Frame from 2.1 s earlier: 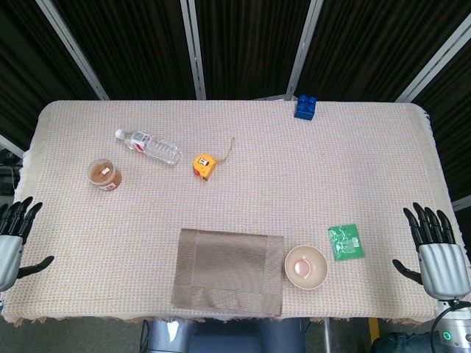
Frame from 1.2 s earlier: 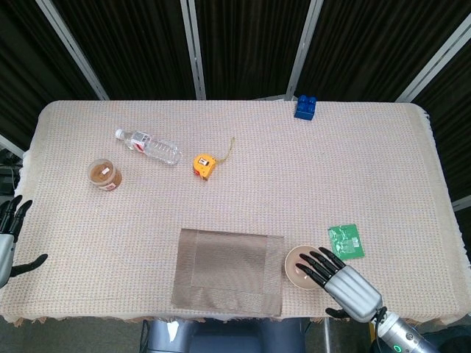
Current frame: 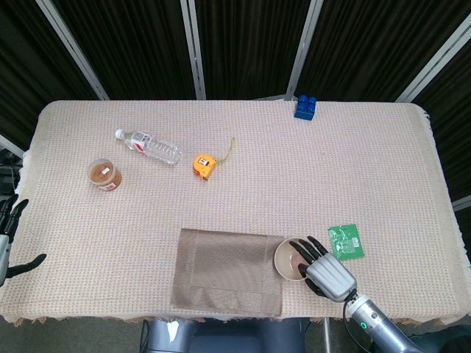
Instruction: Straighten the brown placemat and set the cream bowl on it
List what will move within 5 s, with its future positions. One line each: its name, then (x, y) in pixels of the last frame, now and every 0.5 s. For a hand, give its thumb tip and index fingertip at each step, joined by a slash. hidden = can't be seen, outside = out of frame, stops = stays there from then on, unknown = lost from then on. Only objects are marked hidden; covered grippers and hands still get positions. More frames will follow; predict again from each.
cream bowl: (295, 260) (305, 218) (319, 182) (323, 195) stops
left robot hand: (46, 255)/(28, 200) (46, 255)/(29, 200) (45, 254)/(27, 199) (44, 253)/(26, 198) (70, 262)/(64, 207) (129, 293)/(140, 268) (153, 304)/(163, 289) (162, 304)/(175, 290) (169, 303)/(180, 291) (172, 300)/(179, 292) (174, 299)/(178, 295)
right robot hand: (306, 280)/(303, 276) (319, 234)/(316, 229) (327, 193)/(326, 187) (324, 215)/(320, 169) (363, 231)/(368, 178) (384, 249)/(398, 195) (388, 251)/(405, 197) (387, 251)/(404, 197) (389, 250)/(407, 197) stops

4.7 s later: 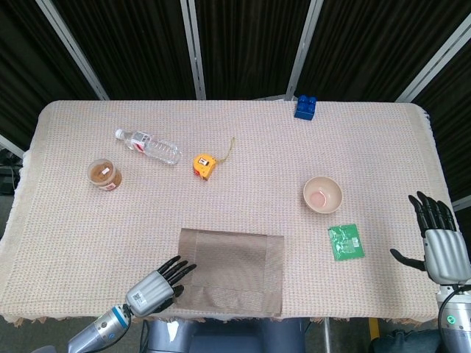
brown placemat: (229, 272) (229, 272) (228, 269) (226, 262) (221, 246) (217, 234) stops
left robot hand: (173, 300)/(179, 294) (175, 299)/(177, 296) (178, 252)/(180, 248) (174, 202)/(176, 198) (150, 200)/(146, 171) (121, 201)/(112, 150) (78, 230)/(63, 174) (68, 242)/(52, 186) stops
right robot hand: (391, 250)/(409, 196) (391, 250)/(410, 196) (392, 249)/(412, 194) (394, 247)/(414, 193) (387, 250)/(403, 196) (372, 259)/(380, 204) (326, 287)/(304, 244) (295, 294)/(267, 263) (288, 290)/(262, 265) (285, 286)/(262, 263) (280, 281)/(259, 260)

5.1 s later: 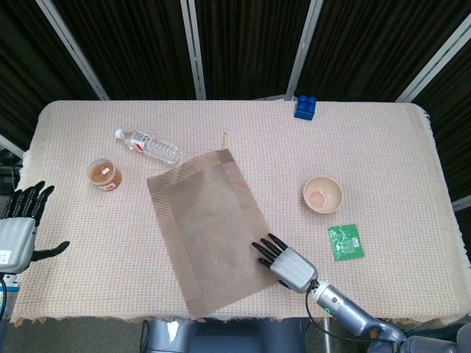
brown placemat: (215, 232) (215, 232) (216, 233) (233, 229) (249, 211) (255, 206) stops
left robot hand: (69, 243)/(54, 187) (70, 243)/(54, 188) (70, 244)/(55, 188) (72, 245)/(59, 189) (68, 243)/(54, 188) (81, 245)/(74, 190) (134, 244)/(146, 210) (162, 237)/(171, 214) (173, 231)/(179, 211) (177, 227)/(181, 213) (180, 224)/(182, 217)
right robot hand: (279, 281)/(259, 260) (277, 279)/(266, 266) (277, 279)/(269, 271) (299, 251)/(294, 245) (305, 208)/(300, 203) (330, 190)/(308, 157) (382, 228)/(397, 175) (385, 248)/(406, 195) (386, 251)/(409, 197) (389, 248)/(413, 195) (390, 248)/(416, 194)

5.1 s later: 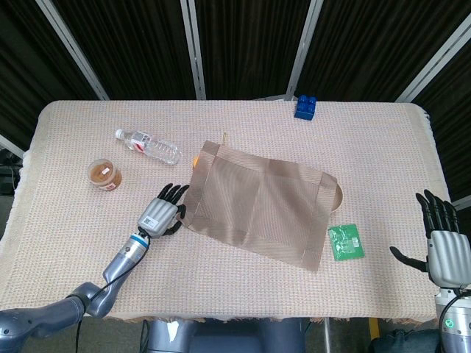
brown placemat: (258, 206) (258, 207) (263, 207) (243, 221) (220, 237) (211, 239) stops
left robot hand: (180, 223)/(182, 218) (182, 224)/(183, 220) (187, 230)/(188, 227) (169, 262)/(171, 258) (146, 282)/(148, 277) (135, 278)/(137, 274) (118, 288)/(135, 235) (74, 244)/(62, 187) (68, 237)/(53, 181) (66, 234)/(49, 177) (66, 233)/(49, 177)
right robot hand: (391, 248)/(417, 193) (392, 247)/(419, 193) (393, 248)/(420, 193) (392, 249)/(420, 195) (392, 250)/(420, 195) (392, 250)/(421, 195) (387, 254)/(411, 199) (360, 252)/(366, 198) (336, 233)/(334, 197) (322, 220)/(319, 204) (317, 213)/(316, 208)

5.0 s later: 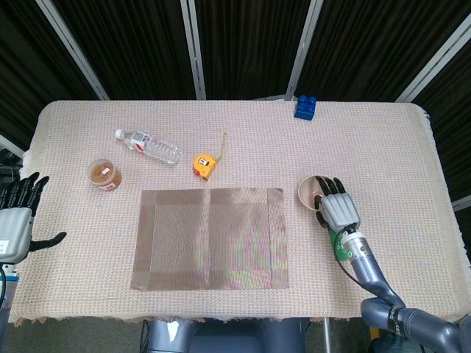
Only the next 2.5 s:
cream bowl: (317, 193) (297, 195) (240, 201) (204, 213) (204, 228) (210, 242)
right robot hand: (317, 213)/(316, 208) (306, 209)/(304, 203) (254, 215)/(250, 210) (218, 225)/(214, 220) (215, 240)/(208, 228) (221, 260)/(199, 220)

